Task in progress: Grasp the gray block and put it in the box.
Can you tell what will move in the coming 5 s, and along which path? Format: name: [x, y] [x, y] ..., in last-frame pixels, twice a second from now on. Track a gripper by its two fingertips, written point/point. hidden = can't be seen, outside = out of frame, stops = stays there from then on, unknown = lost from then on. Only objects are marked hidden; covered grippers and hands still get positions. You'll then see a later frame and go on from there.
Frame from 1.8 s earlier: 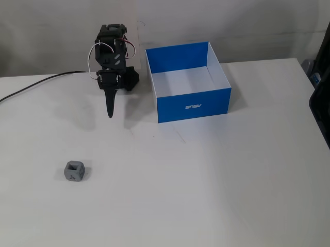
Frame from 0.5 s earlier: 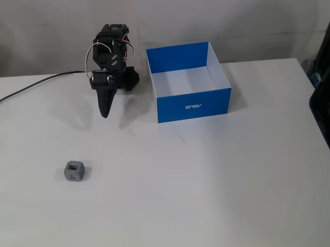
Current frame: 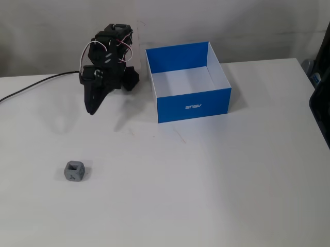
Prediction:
black gripper: [91, 114]/[92, 114] [77, 107]/[87, 113] [71, 106]/[86, 113] [73, 115]/[90, 118] [75, 124]/[92, 122] [76, 130]/[94, 126] [77, 141]/[97, 134] [71, 147]/[93, 138] [62, 155]/[85, 143] [58, 161]/[85, 146] [54, 168]/[85, 150]

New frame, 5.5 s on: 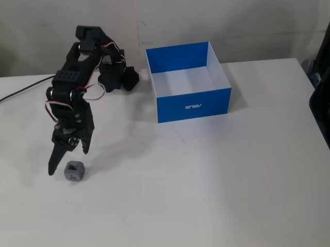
gray block: [75, 171] [75, 171] [77, 170] [78, 170] [79, 168] [83, 163] [87, 157] [90, 151] [94, 140] [102, 128] [117, 116]
black gripper: [51, 174]/[86, 153] [60, 176]/[85, 156] [66, 173]/[81, 159] [67, 172]/[80, 160] [68, 169]/[81, 157] [72, 164]/[85, 152] [77, 159]/[89, 147] [80, 153]/[91, 141] [85, 141]/[95, 130] [93, 129]/[102, 118] [110, 115]/[117, 105]

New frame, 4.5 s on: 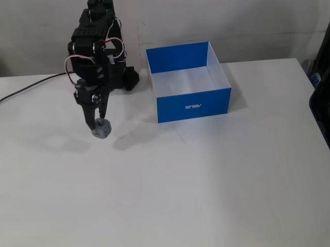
gray block: [102, 128] [117, 116] [133, 103] [152, 89] [170, 75] [172, 72] [170, 95] [170, 102] stops
black gripper: [93, 129]/[102, 118] [110, 115]/[117, 105] [128, 102]/[131, 93] [149, 87]/[147, 82] [170, 73]/[163, 70] [174, 70]/[164, 67] [183, 70]/[164, 68] [169, 73]/[164, 72] [160, 77]/[158, 76] [139, 87]/[138, 86] [119, 97]/[119, 96]

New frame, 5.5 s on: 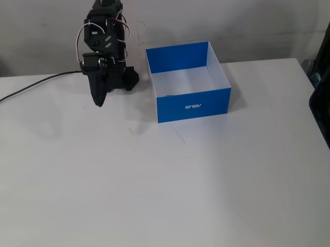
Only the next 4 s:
black gripper: [100, 107]/[101, 106] [107, 106]/[107, 105] [113, 105]/[114, 104] [116, 108]/[117, 107] [117, 112]/[118, 111] [117, 115]/[118, 114] [119, 115]/[120, 114] [122, 116]/[122, 115] [124, 116]/[124, 115]

